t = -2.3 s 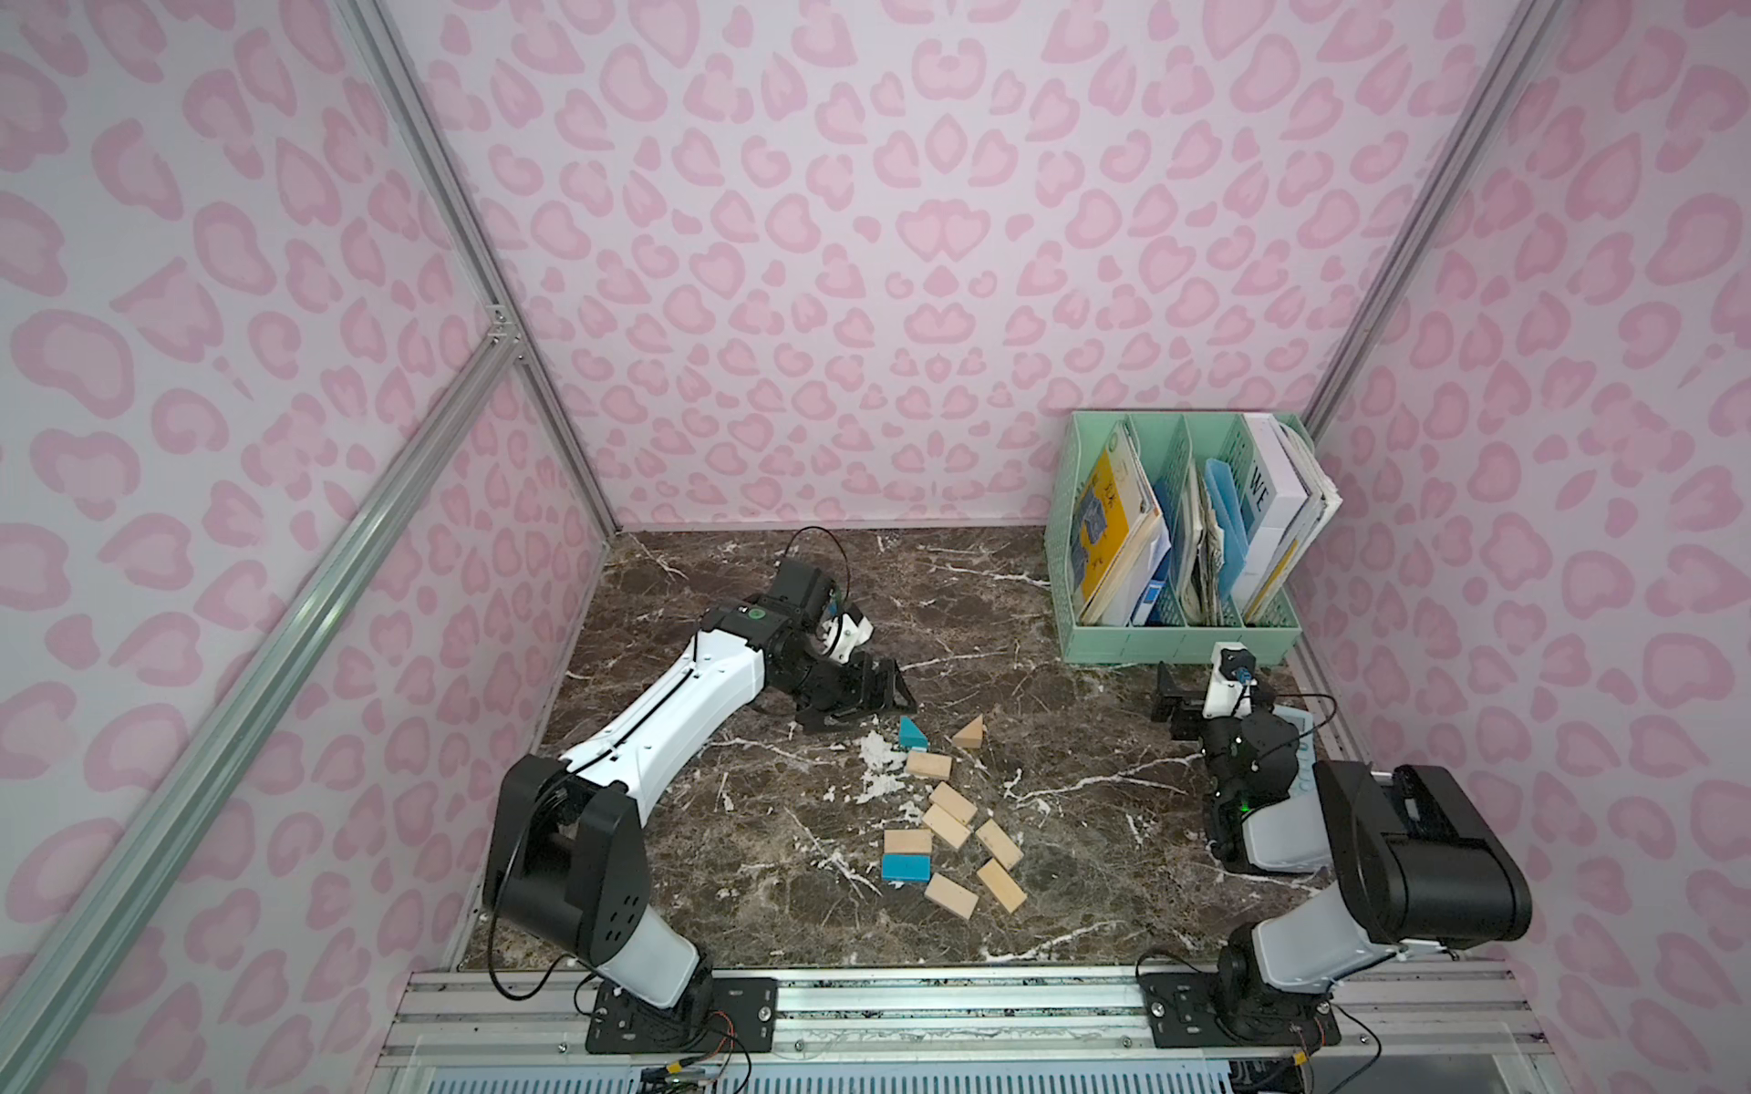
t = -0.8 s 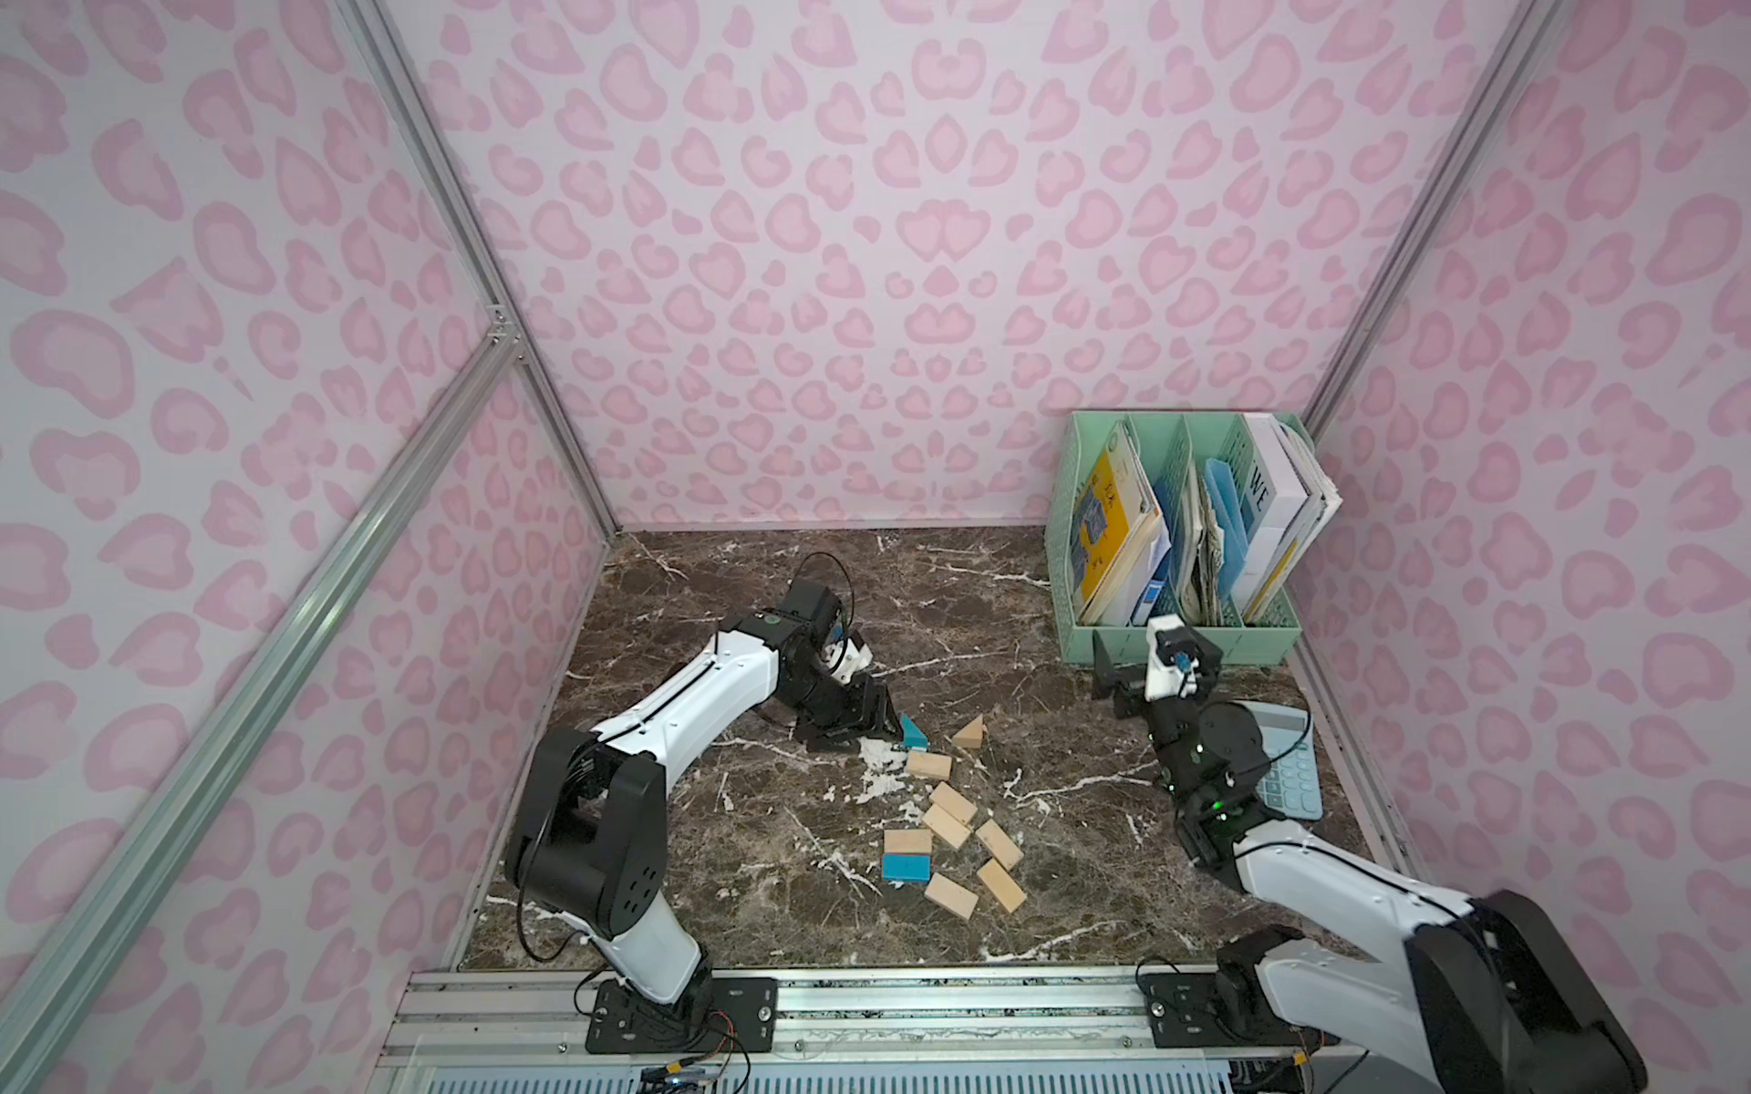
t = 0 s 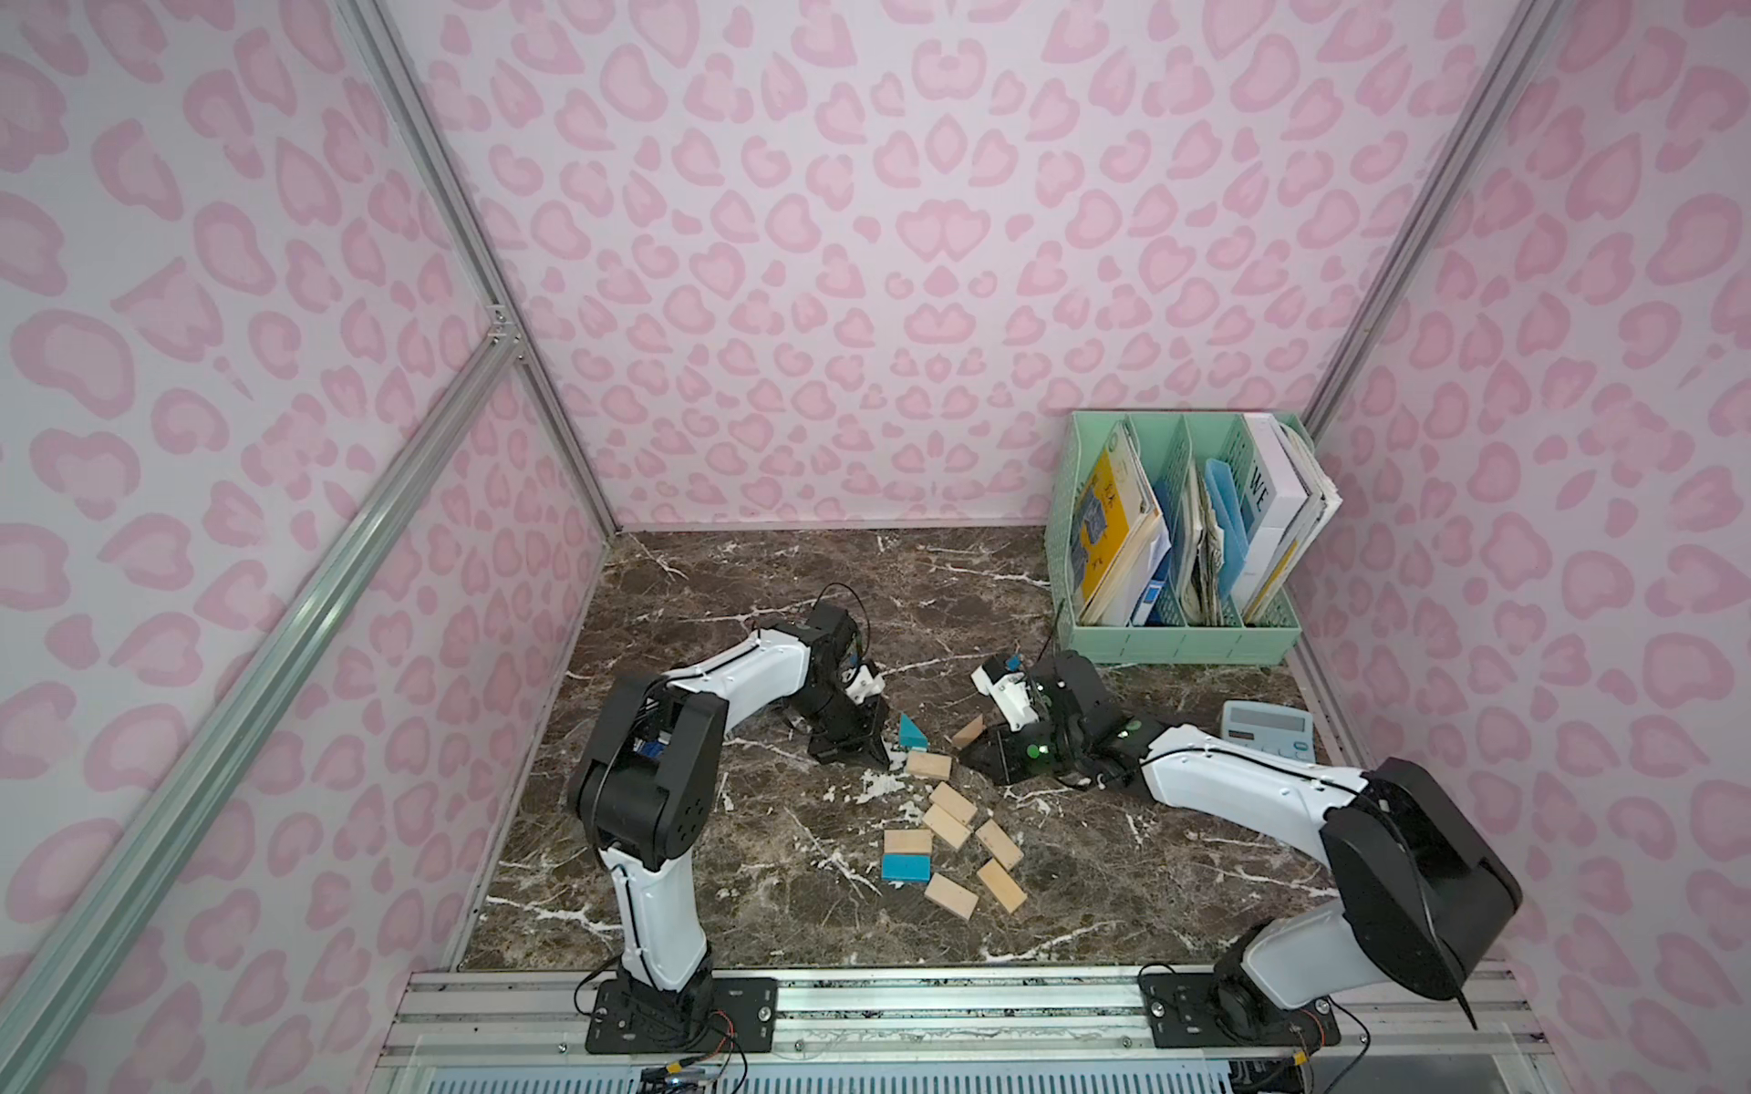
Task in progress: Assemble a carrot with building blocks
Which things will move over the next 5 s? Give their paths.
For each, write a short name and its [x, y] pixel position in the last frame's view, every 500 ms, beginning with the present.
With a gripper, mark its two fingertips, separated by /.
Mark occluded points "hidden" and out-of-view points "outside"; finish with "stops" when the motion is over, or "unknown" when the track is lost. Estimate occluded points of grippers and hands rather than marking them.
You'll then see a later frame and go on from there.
robot's left gripper: [888, 766]/[888, 766] [892, 763]/[893, 763] [886, 763]/[903, 759] [897, 759]/[903, 757] [900, 762]/[905, 760] [913, 762]/[917, 761] [916, 757]/[918, 756] [909, 754]/[925, 749] [882, 735]/[899, 729] [868, 741]/[885, 735] [866, 744]/[882, 738]
robot's right gripper: [960, 757]/[964, 756] [944, 775]/[947, 775] [947, 785]/[953, 786] [951, 774]/[959, 775] [949, 770]/[957, 771] [951, 765]/[959, 766] [949, 756]/[956, 757] [948, 757]/[959, 757] [993, 718]/[1002, 719] [989, 727]/[997, 730] [979, 732]/[987, 734]

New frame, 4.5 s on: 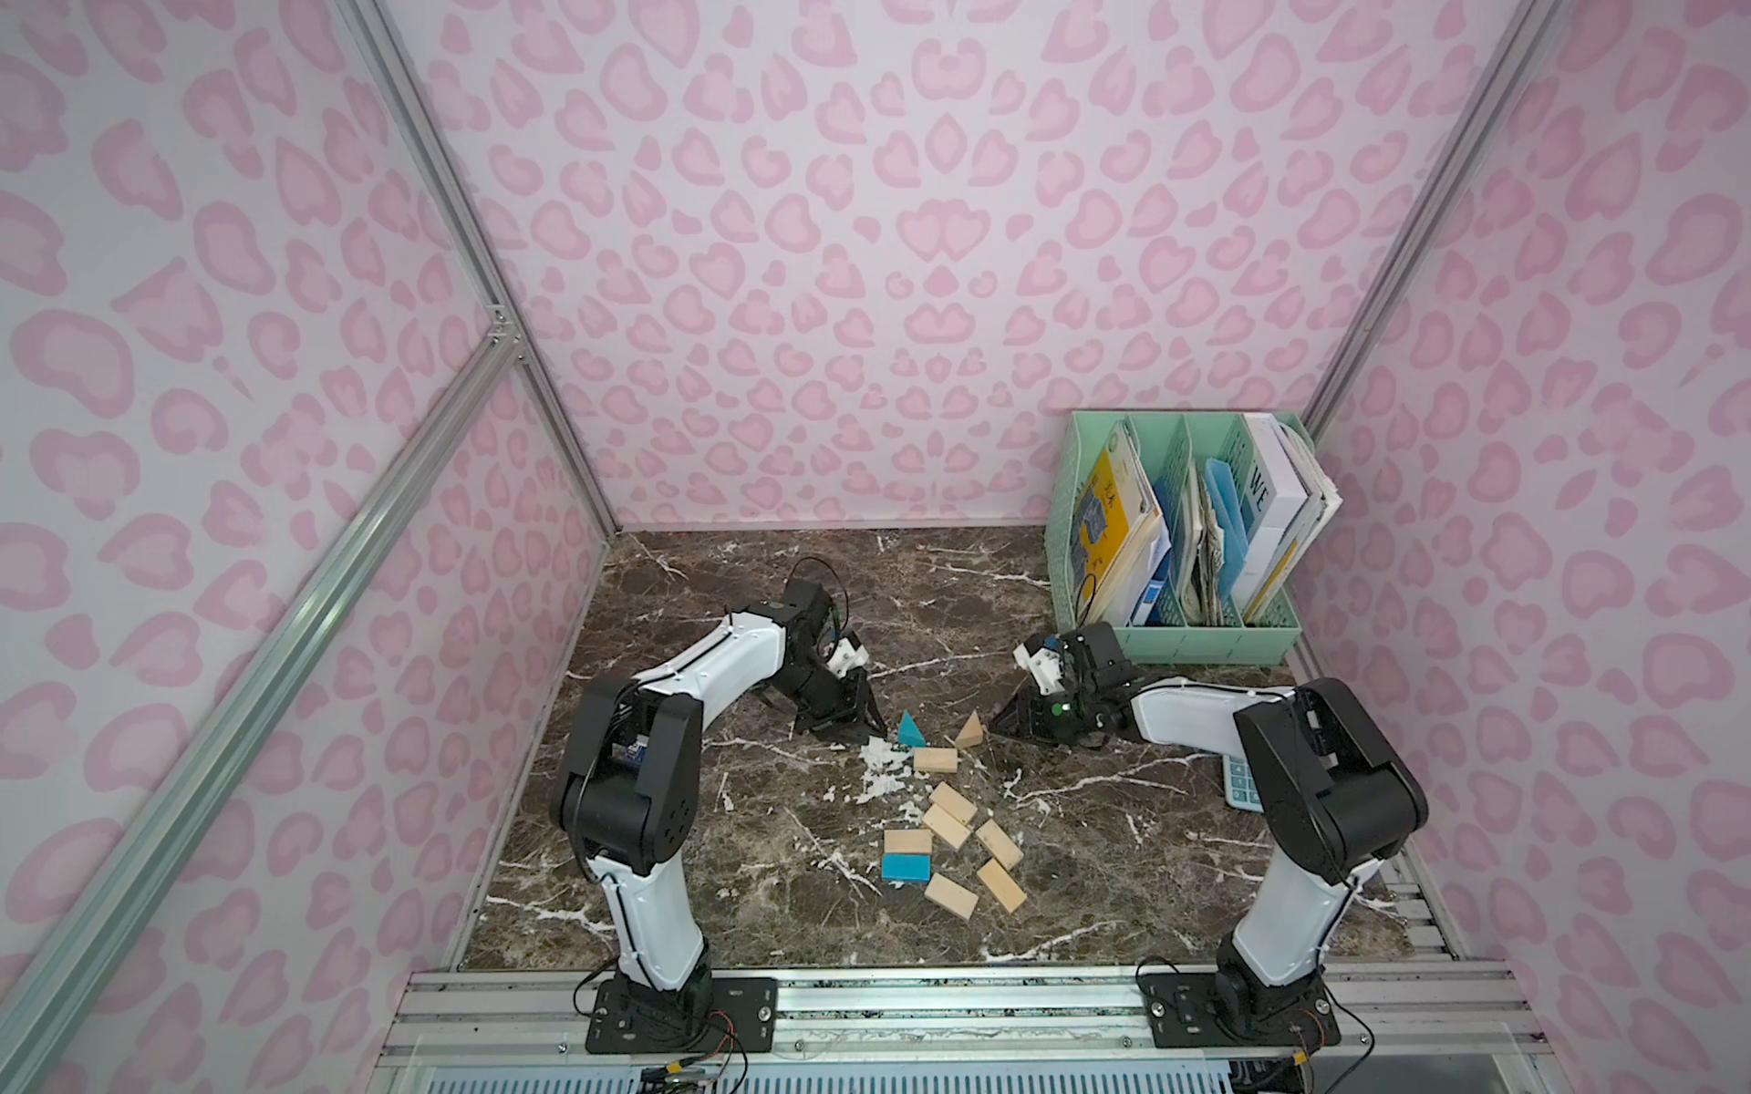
robot's left gripper: [869, 740]/[885, 734] [866, 744]/[882, 738] [866, 745]/[881, 740] [849, 775]/[879, 764] [868, 784]/[881, 779] [872, 785]/[886, 779] [881, 793]/[892, 789] [896, 794]/[902, 792] [905, 789]/[909, 787] stops
robot's right gripper: [989, 727]/[998, 729] [980, 732]/[988, 734] [973, 730]/[981, 733] [974, 757]/[987, 759] [963, 821]/[977, 822] [950, 805]/[962, 806] [949, 790]/[961, 791] [948, 784]/[959, 785] stops

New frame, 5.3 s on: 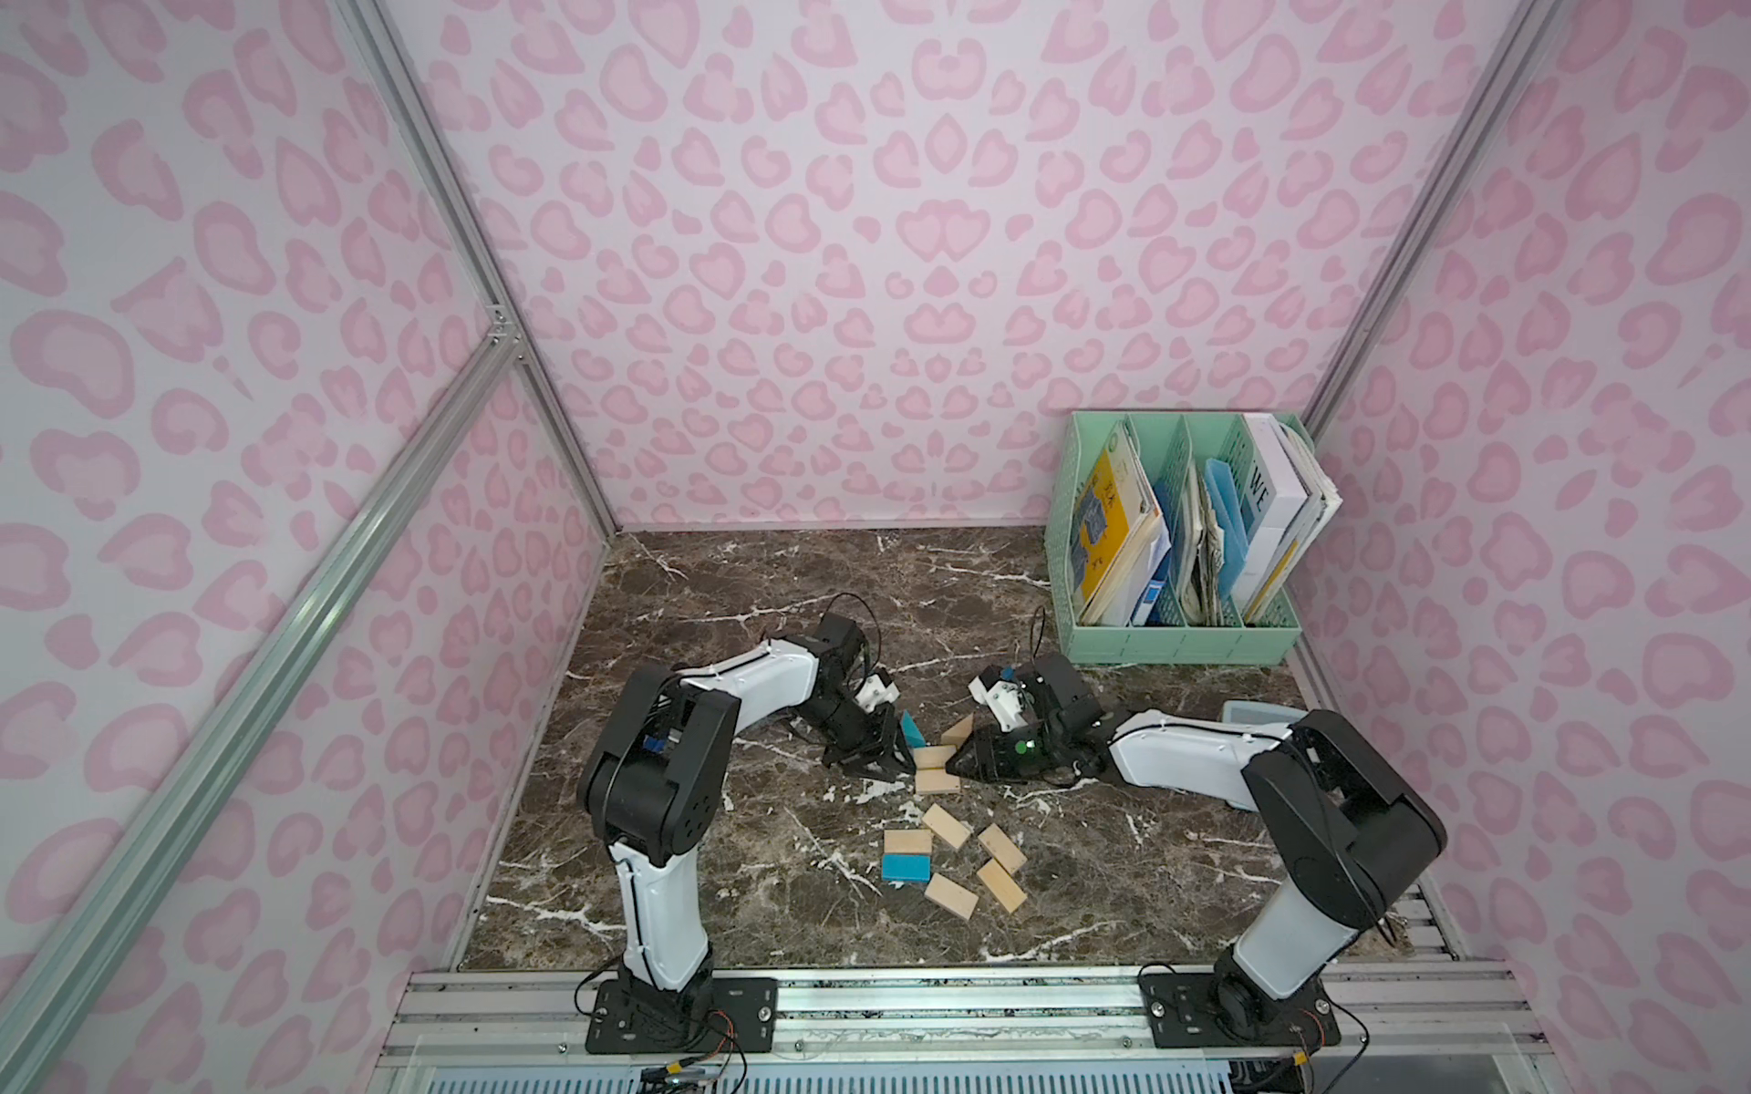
robot's left gripper: [896, 778]/[914, 771] [884, 796]/[900, 791] [883, 804]/[901, 799] [890, 801]/[906, 796] [872, 777]/[886, 770] [861, 777]/[876, 769] [857, 779]/[873, 772] [857, 781]/[872, 774] [889, 788]/[889, 787] [895, 773]/[895, 773] [904, 787]/[916, 782]
robot's right gripper: [947, 768]/[963, 769] [958, 791]/[973, 792] [964, 847]/[980, 848] [962, 804]/[977, 805] [959, 755]/[972, 758] [941, 755]/[961, 758] [925, 756]/[944, 757] [941, 755]/[960, 755] [954, 788]/[972, 789] [977, 767]/[998, 770] [957, 779]/[977, 781]

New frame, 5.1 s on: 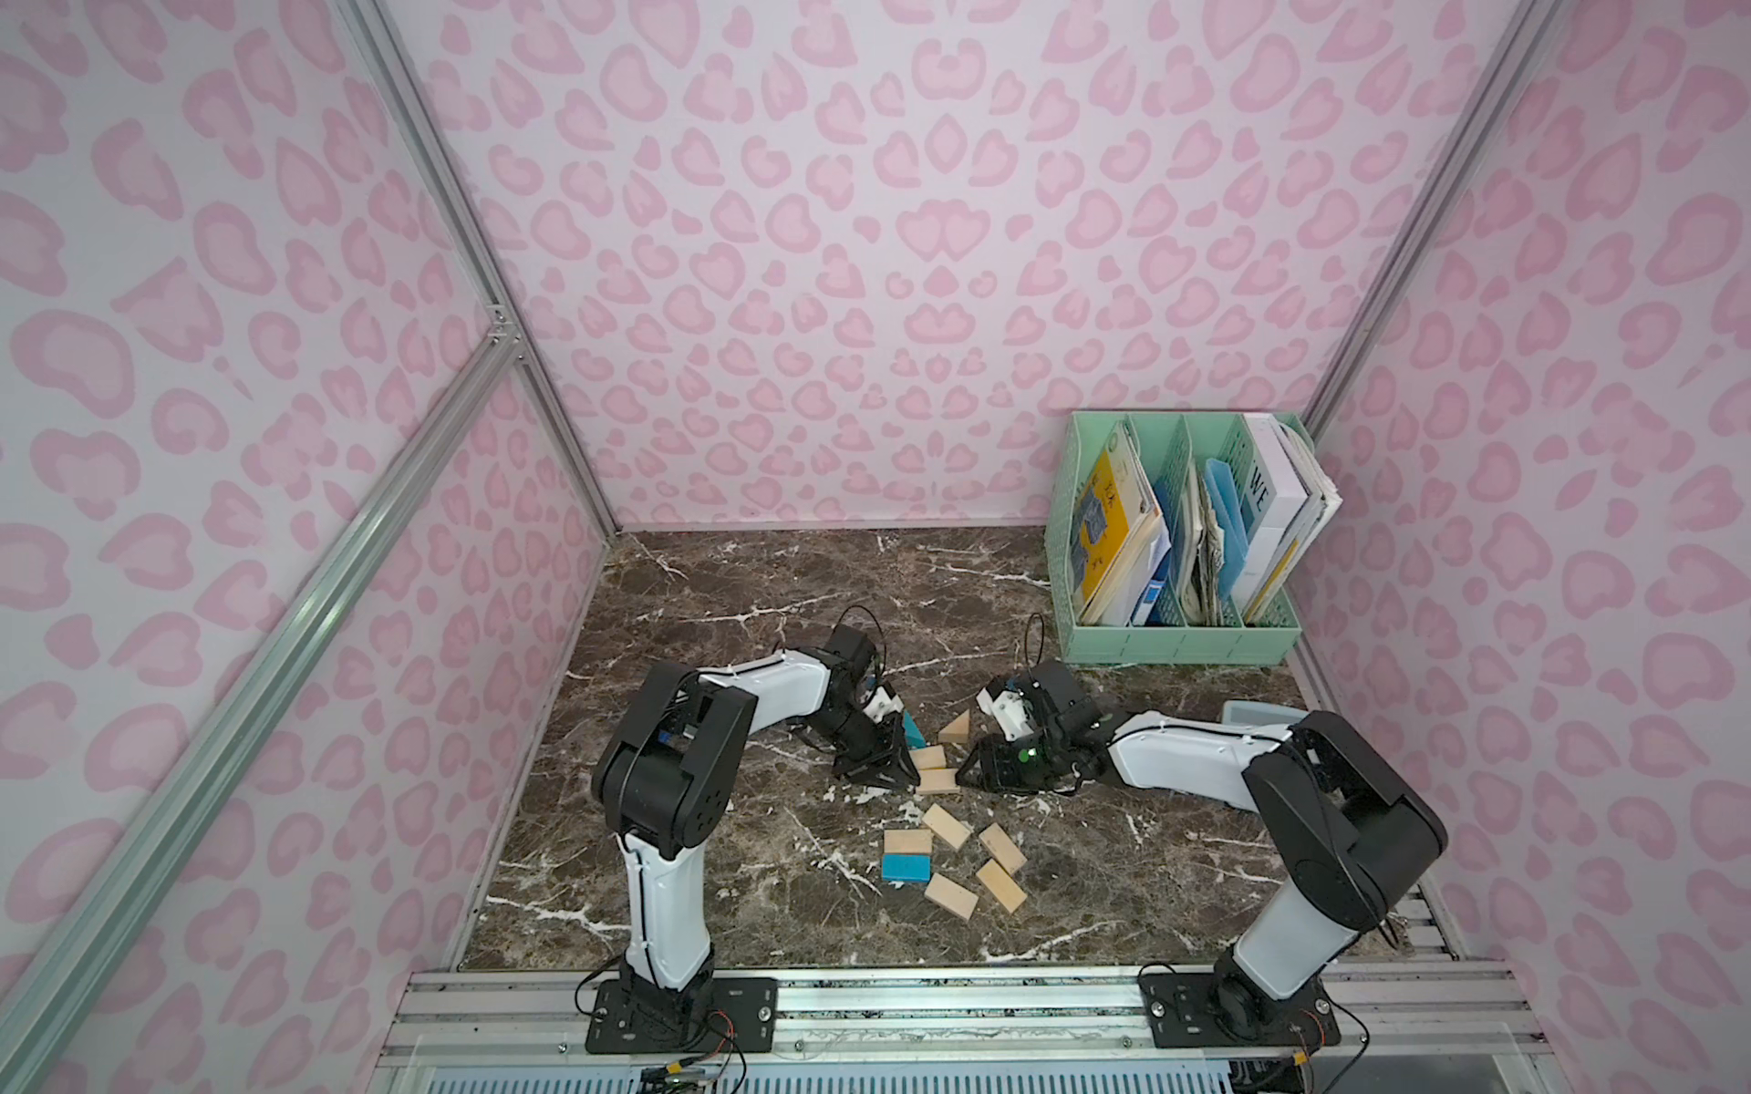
wooden rectangular block: [936, 779] [942, 779] [960, 777] [971, 777] [971, 777] hidden hidden hidden [988, 758] stops
robot's left gripper: [907, 787]/[918, 782] [923, 782]/[928, 780] [948, 779]/[953, 777] [937, 784]/[953, 778] [907, 769]/[923, 763] [860, 761]/[876, 755] stops
robot's right gripper: [956, 780]/[976, 782] [951, 780]/[966, 781] [977, 776]/[990, 778] [989, 771]/[1002, 773] [967, 763]/[1017, 763] [943, 773]/[998, 772] [959, 774]/[1005, 771] [971, 768]/[1010, 767] [980, 758]/[1018, 756] [974, 746]/[1012, 743] [970, 749]/[1008, 746]

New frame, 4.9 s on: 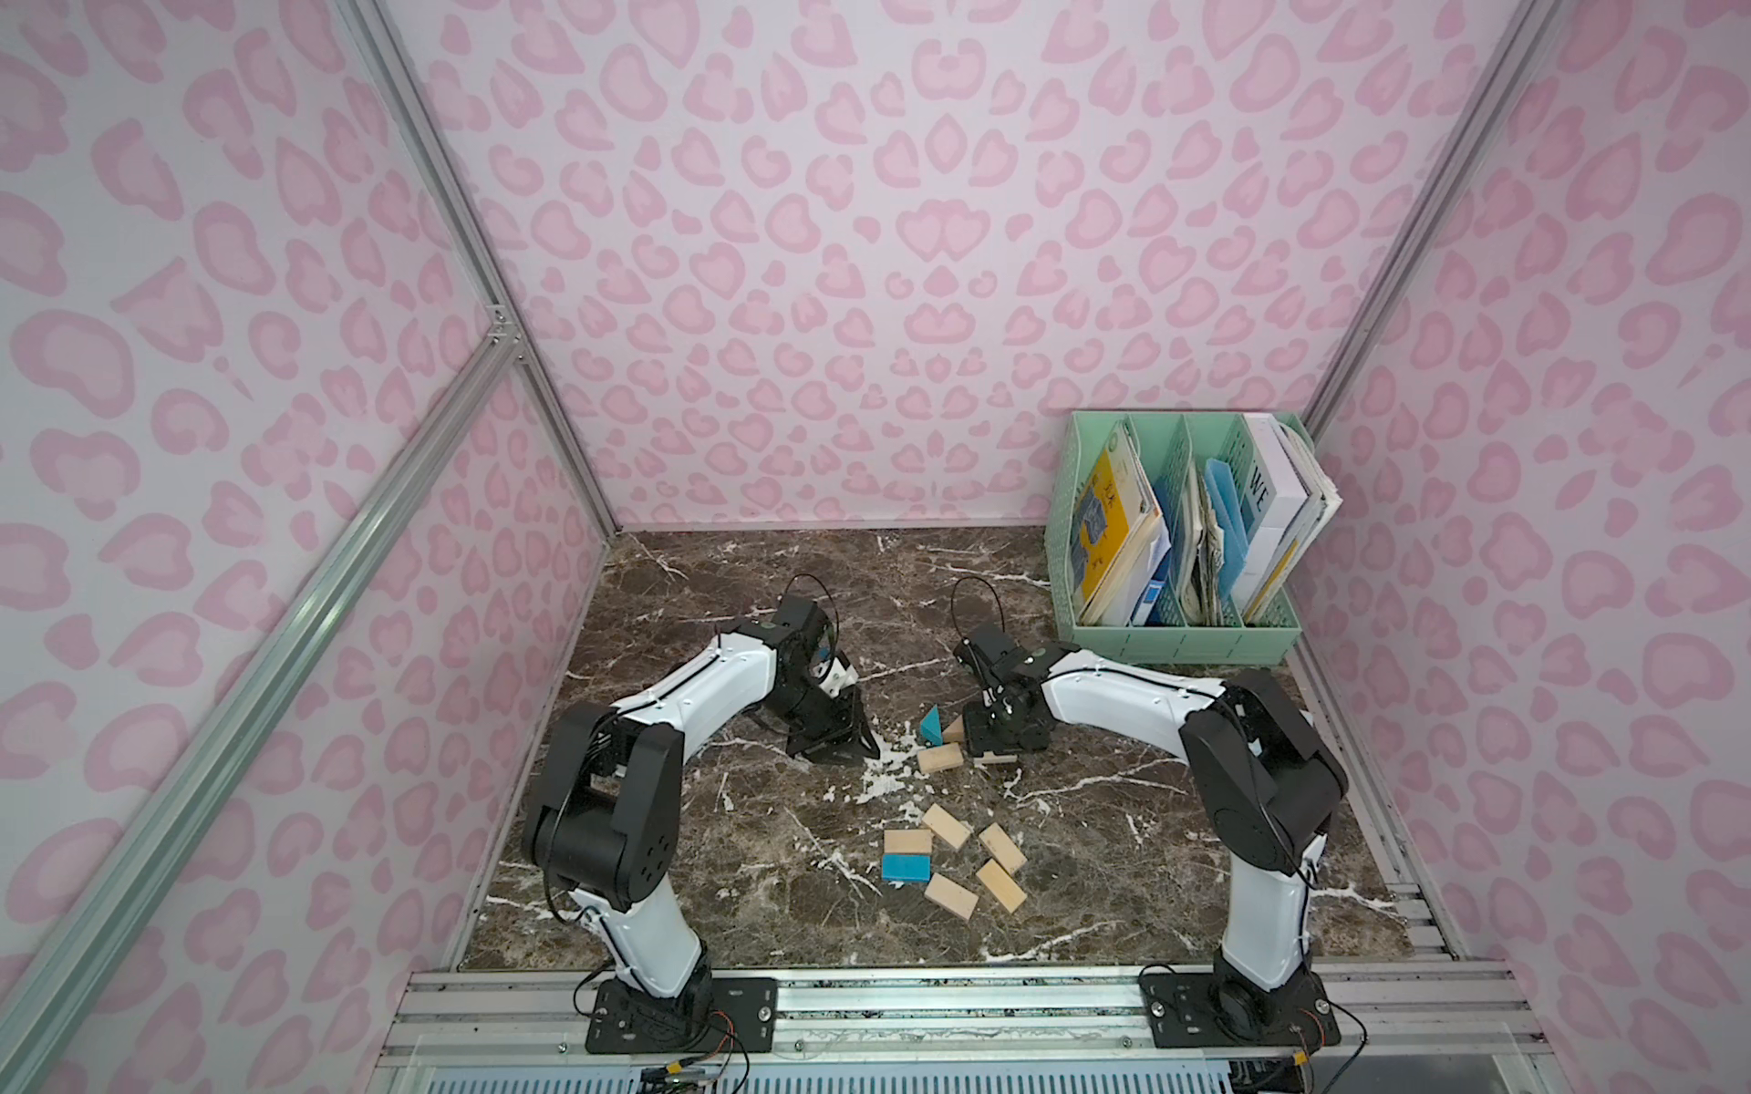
robot's right gripper: [972, 747]/[1010, 744] [966, 752]/[1004, 748] [958, 753]/[1006, 748] [973, 754]/[1019, 756] [958, 756]/[998, 762] [961, 744]/[1000, 749] [929, 692]/[961, 697] [904, 700]/[935, 702] [895, 714]/[927, 714] [902, 723]/[935, 722] [911, 726]/[945, 725]

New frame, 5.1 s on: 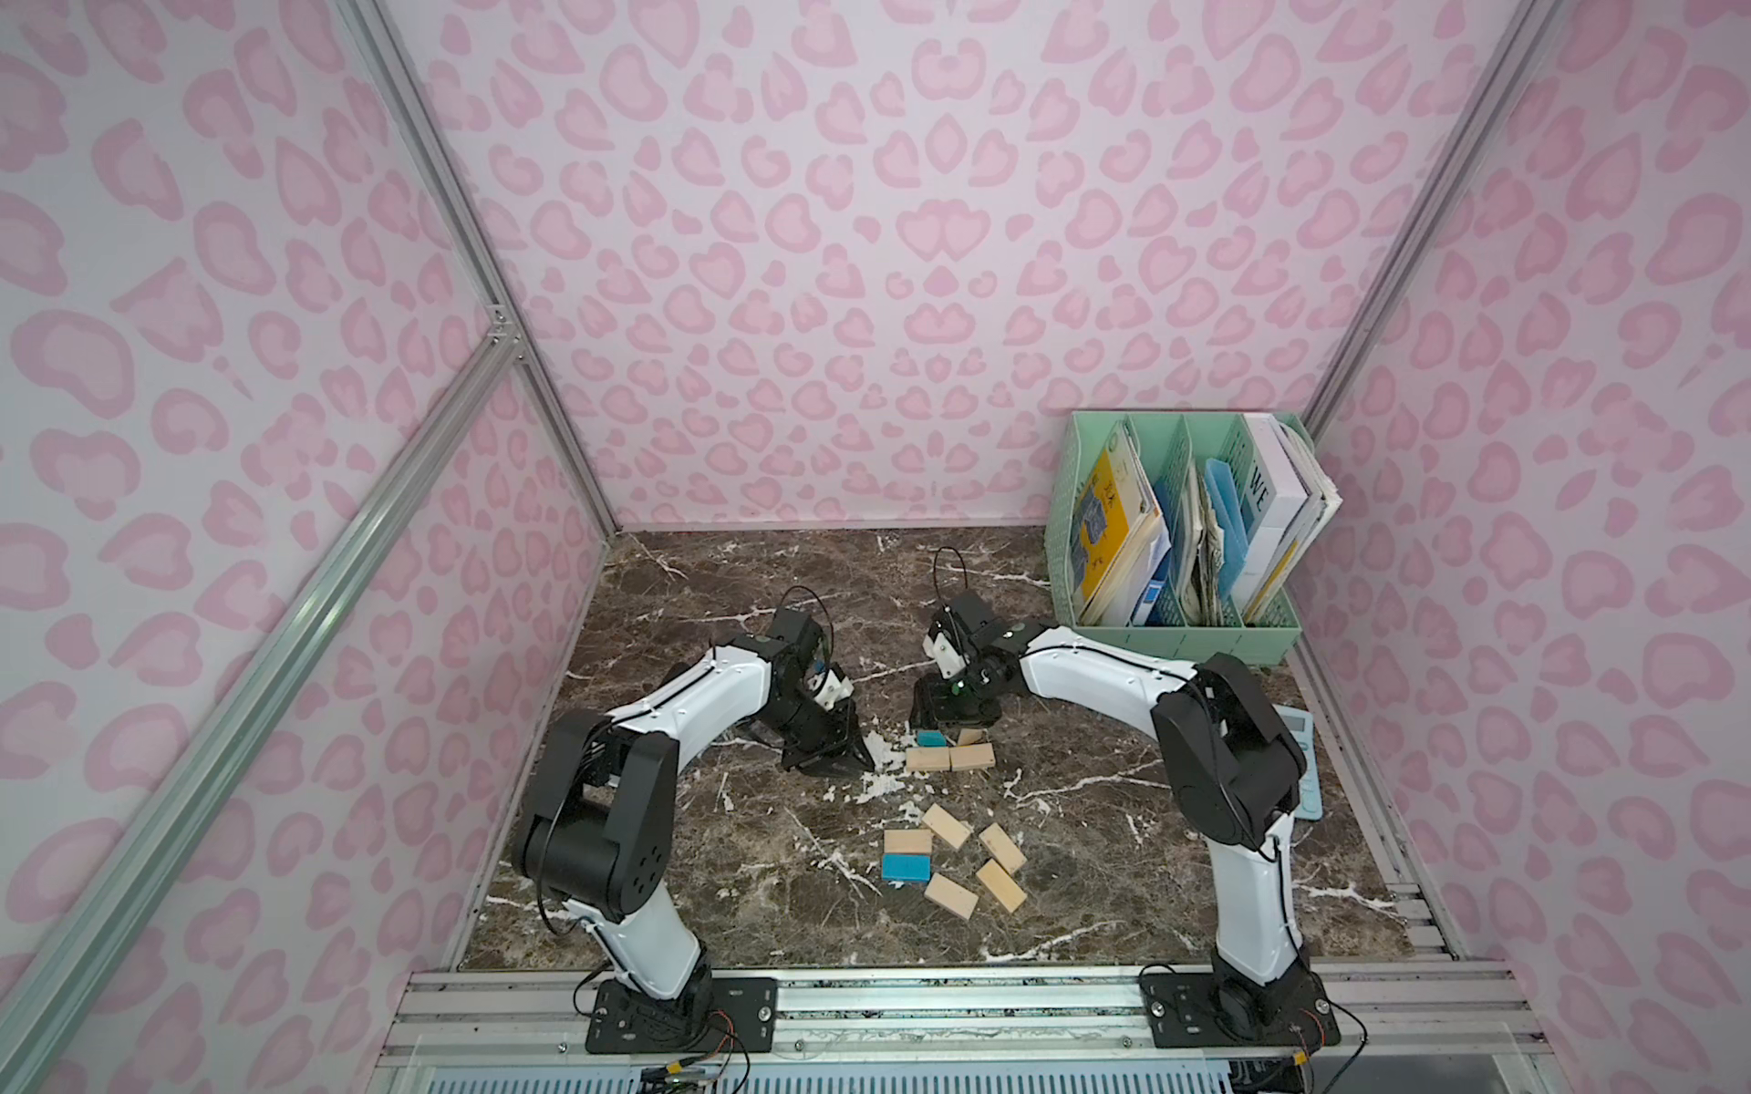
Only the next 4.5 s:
robot's left gripper: [859, 774]/[873, 768] [859, 774]/[873, 768] [859, 774]/[873, 768] [861, 773]/[874, 767] [862, 770]/[880, 761] [885, 781]/[893, 778] [885, 797]/[901, 790] [892, 800]/[899, 798] [896, 814]/[908, 809] [908, 814]/[912, 812]
robot's right gripper: [910, 724]/[944, 723] [916, 698]/[949, 699] [926, 705]/[959, 706] [931, 699]/[965, 700] [951, 770]/[974, 767] [946, 836]/[971, 836] [941, 846]/[967, 846] [941, 816]/[966, 818] [942, 818]/[966, 820] [941, 828]/[964, 832]

